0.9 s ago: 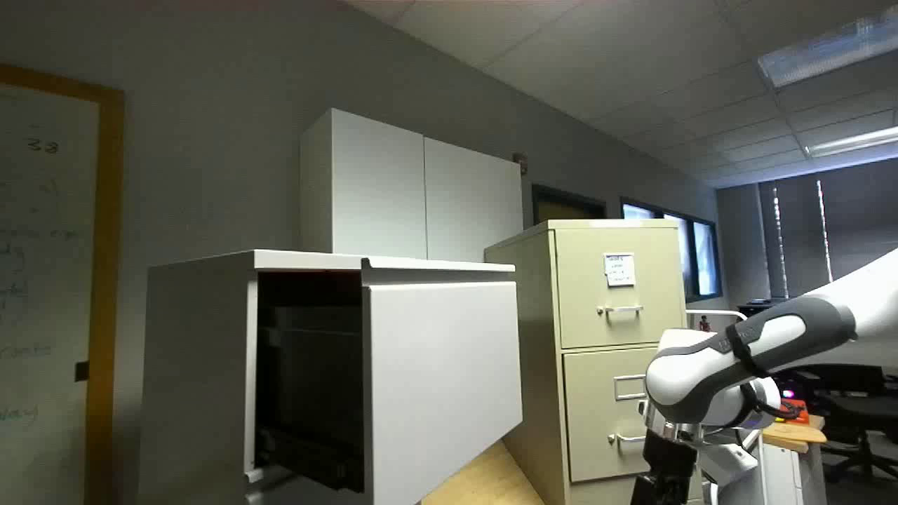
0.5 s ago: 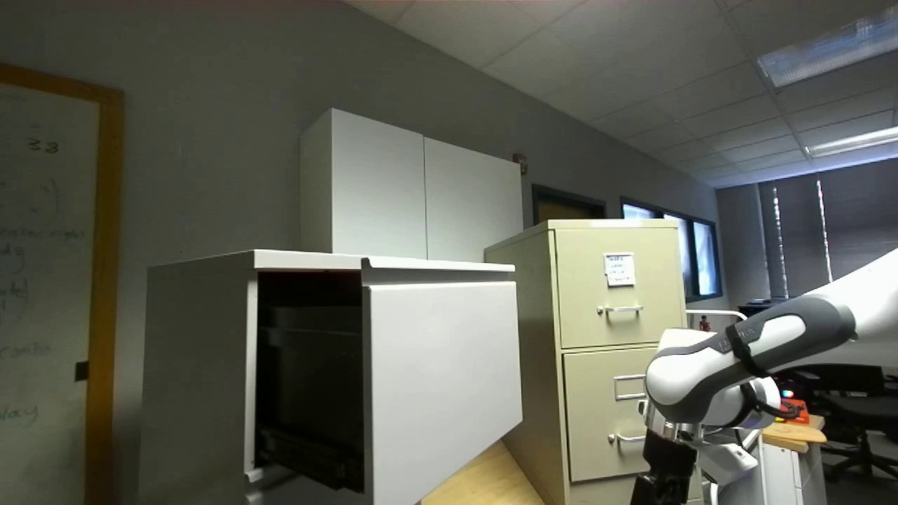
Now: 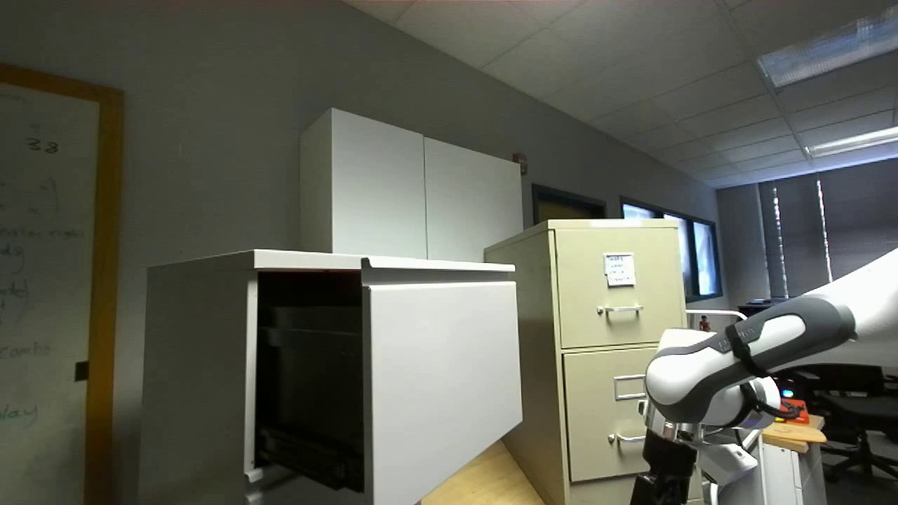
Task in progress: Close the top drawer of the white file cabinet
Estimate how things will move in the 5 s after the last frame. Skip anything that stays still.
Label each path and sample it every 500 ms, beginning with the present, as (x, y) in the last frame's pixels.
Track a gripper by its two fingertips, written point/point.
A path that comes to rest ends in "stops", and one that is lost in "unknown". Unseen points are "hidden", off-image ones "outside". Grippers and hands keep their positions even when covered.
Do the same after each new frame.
white file cabinet drawer: (389, 373) (389, 373) (389, 373) (389, 373) (389, 373) (389, 373) (386, 373) (369, 372) (349, 369) (333, 366) (320, 363)
gripper: outside outside (628, 436)/(607, 450) (596, 379)/(588, 385) (554, 360)/(554, 360) (517, 351)/(517, 351) (483, 339)/(483, 339) (451, 334)/(451, 335) (401, 327)/(401, 327) (372, 320)/(371, 320) (353, 320)/(353, 320)

